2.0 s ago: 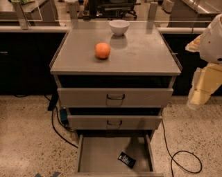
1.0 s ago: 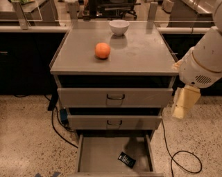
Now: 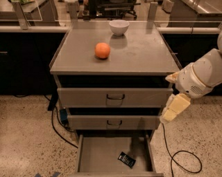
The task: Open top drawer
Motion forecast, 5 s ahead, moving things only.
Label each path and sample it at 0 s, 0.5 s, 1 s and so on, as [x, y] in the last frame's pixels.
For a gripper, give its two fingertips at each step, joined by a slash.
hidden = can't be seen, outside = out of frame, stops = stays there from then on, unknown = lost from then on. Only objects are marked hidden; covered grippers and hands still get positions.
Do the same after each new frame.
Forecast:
white gripper with yellow fingers: [163, 121]/[166, 78] [156, 119]/[162, 78] [153, 121]/[160, 80] [142, 125]/[150, 86] [141, 122]/[152, 83] [131, 118]/[142, 81] [127, 117]/[139, 81] [125, 118]/[136, 83] [125, 119]/[136, 85] stops

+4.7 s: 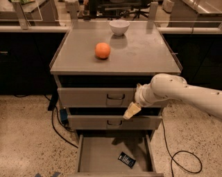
white gripper with yellow fingers: [126, 118]/[137, 85] [126, 118]/[137, 85] [128, 121]/[138, 88] [130, 125]/[139, 91] [130, 127]/[139, 92] [129, 122]/[137, 88] [128, 112]/[134, 81] [128, 108]/[133, 77] [130, 115]/[137, 84] [133, 122]/[140, 90] [133, 122]/[140, 90]

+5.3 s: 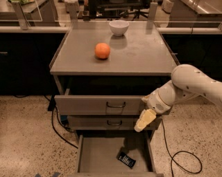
gray drawer with black handle: [116, 100] [116, 99] [116, 99] [116, 99] [116, 99] [116, 101] [116, 103] [116, 109] [116, 110] [116, 113] [116, 115]
white gripper with yellow fingers: [137, 130]/[142, 99] [136, 126]/[142, 95] [135, 116]/[140, 85] [132, 114]/[138, 84] [131, 118]/[138, 90] [131, 120]/[138, 92] [131, 126]/[138, 96] [131, 133]/[136, 104] [133, 138]/[137, 107] [133, 140]/[138, 111] [133, 146]/[138, 116]

